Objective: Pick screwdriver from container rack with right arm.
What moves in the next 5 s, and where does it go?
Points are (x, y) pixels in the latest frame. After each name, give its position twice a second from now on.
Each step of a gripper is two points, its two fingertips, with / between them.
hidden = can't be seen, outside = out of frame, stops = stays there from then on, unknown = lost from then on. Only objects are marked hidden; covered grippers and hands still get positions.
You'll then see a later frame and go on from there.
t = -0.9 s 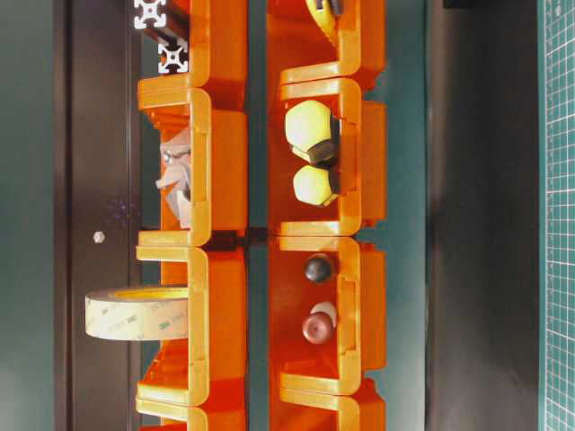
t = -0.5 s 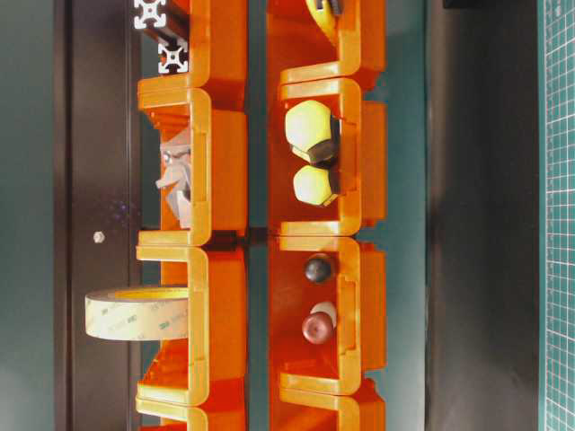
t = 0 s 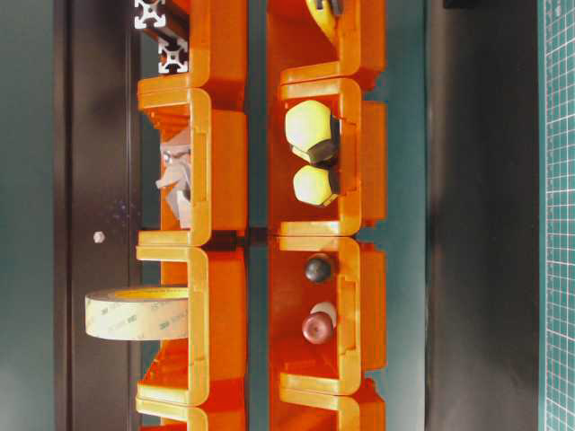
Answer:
large yellow and black screwdriver: (313, 134) (313, 134) (313, 134) (313, 134) (313, 134) (313, 134) (313, 133) (310, 138) (286, 133) (231, 99) (186, 76)
small yellow and black screwdriver: (316, 185) (316, 185) (316, 185) (316, 185) (316, 185) (316, 185) (316, 185) (316, 187) (315, 193) (316, 199) (316, 204)
black robot gripper: outside (151, 73)/(160, 65) (175, 86)/(237, 61) (199, 100)/(297, 72) (228, 120)/(330, 101) (261, 138)/(360, 123) (284, 145)/(366, 135) (290, 149)/(349, 142) (262, 139)/(316, 136) (200, 95)/(251, 96) (148, 65)/(198, 67)

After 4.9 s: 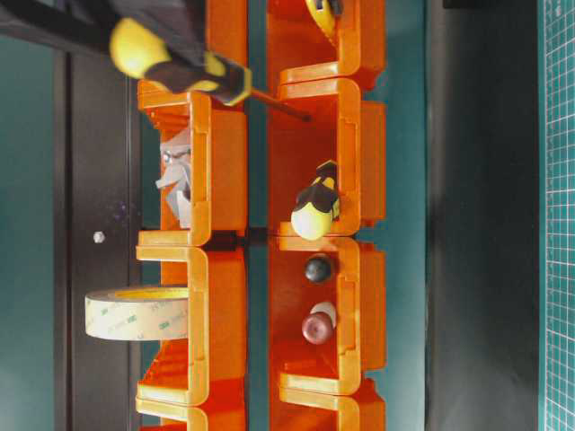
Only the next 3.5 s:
large yellow and black screwdriver: (185, 70) (188, 105) (191, 139) (255, 185) (411, 249) (517, 228) (571, 205) hidden
black robot gripper: (148, 59)/(196, 63) (148, 93)/(210, 90) (148, 128)/(223, 118) (209, 179)/(292, 160) (362, 255)/(441, 223) (499, 224)/(531, 195) (573, 174)/(573, 147) (573, 148)/(573, 121)

